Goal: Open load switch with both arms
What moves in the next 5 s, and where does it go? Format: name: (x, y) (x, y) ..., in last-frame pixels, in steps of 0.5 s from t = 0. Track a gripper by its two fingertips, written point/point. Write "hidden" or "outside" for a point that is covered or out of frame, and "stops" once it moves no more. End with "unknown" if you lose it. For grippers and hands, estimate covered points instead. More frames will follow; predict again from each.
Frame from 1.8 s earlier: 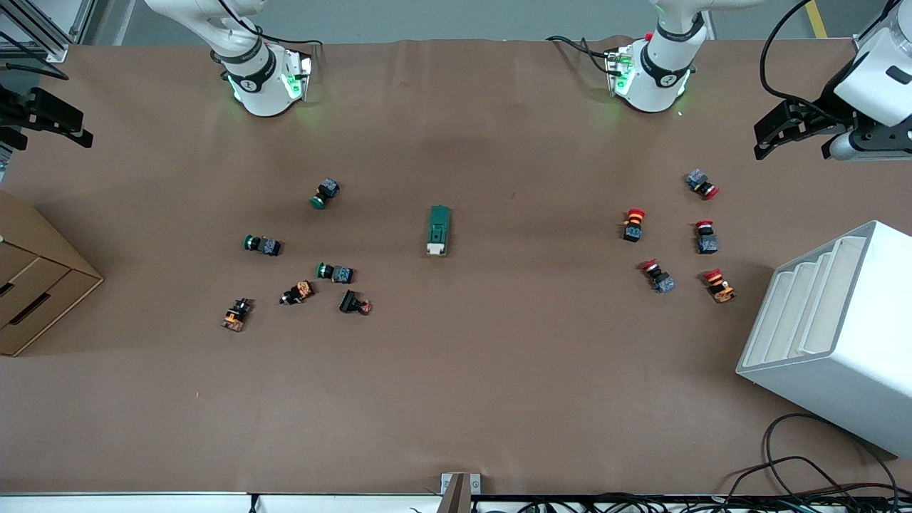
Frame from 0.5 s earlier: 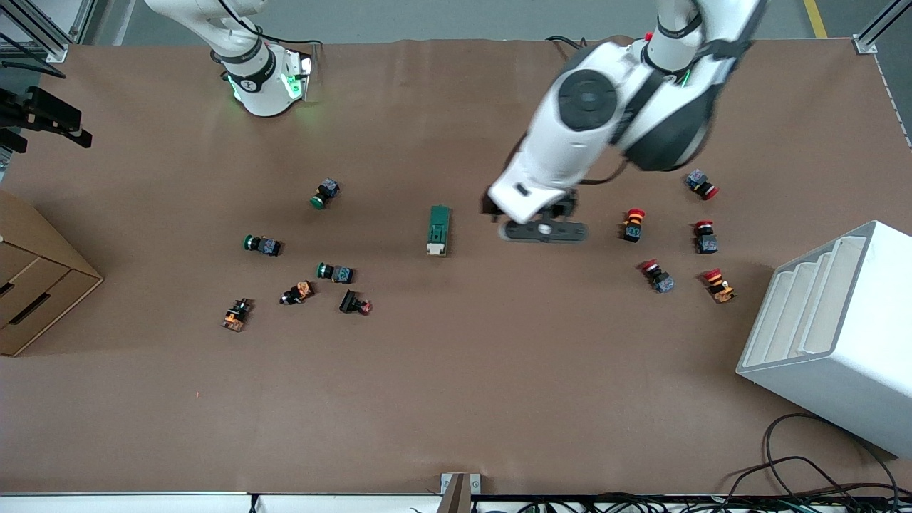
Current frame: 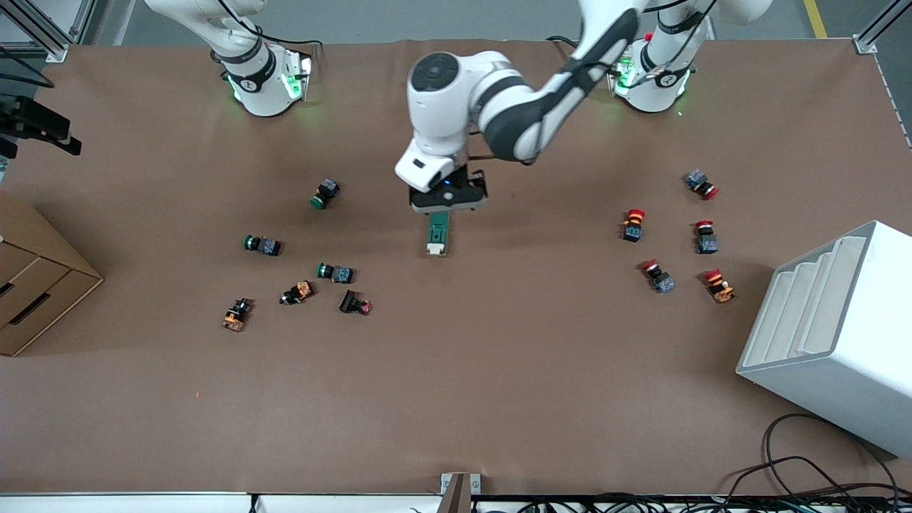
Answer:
robot's left gripper: (428, 211)/(469, 207) (415, 191)/(451, 186) (423, 197)/(456, 195) (421, 203)/(453, 205) (418, 209)/(449, 214) stops
robot's right gripper: (18, 153)/(78, 149) (91, 150)/(142, 167) (234, 184)/(266, 222) (355, 221)/(369, 262) (414, 224)/(426, 260) (426, 214)/(437, 250) (425, 227)/(434, 263) (425, 216)/(435, 251) (430, 193)/(441, 228) (429, 183)/(441, 218) (432, 178)/(443, 212)

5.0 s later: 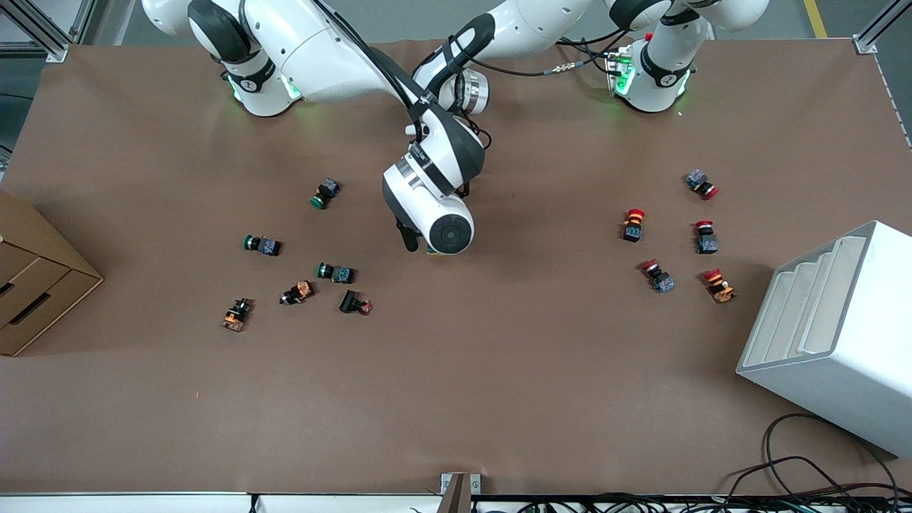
robot's left gripper: (422, 210)/(455, 213) (422, 211)/(455, 214) (422, 212)/(455, 214) (422, 212)/(455, 215) (423, 214)/(456, 216) (423, 225)/(457, 225) (431, 245)/(468, 239) (447, 258)/(487, 246) (532, 265)/(583, 248) (617, 267)/(674, 252) (711, 240)/(773, 233)
robot's right gripper: (432, 177)/(444, 212) (433, 176)/(445, 210) (433, 174)/(445, 209) (431, 181)/(444, 216) (373, 230)/(403, 261) (232, 281)/(277, 297) (82, 242)/(136, 247) (52, 217)/(111, 222) (48, 197)/(105, 201) (53, 174)/(112, 177) (37, 138)/(98, 141)

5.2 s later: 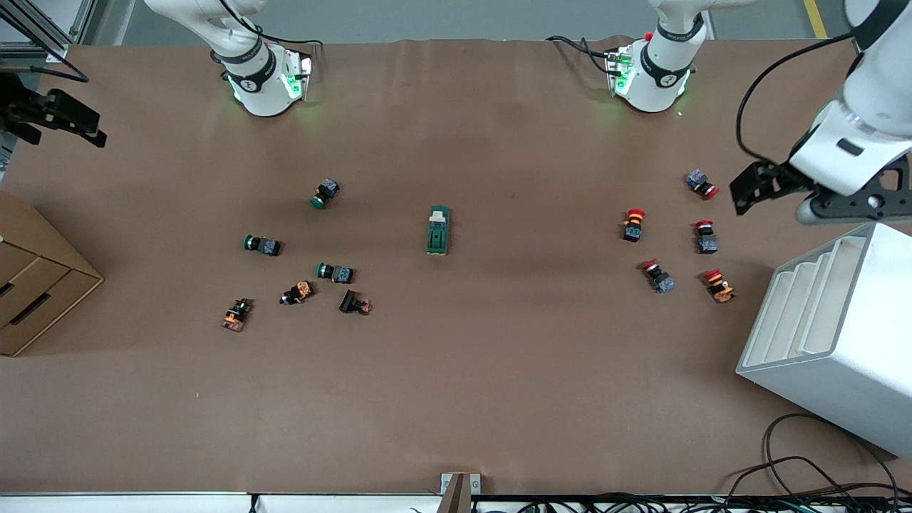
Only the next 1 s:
robot's left gripper: (741, 209)/(805, 206) (770, 153)/(833, 154) (772, 146)/(836, 149)

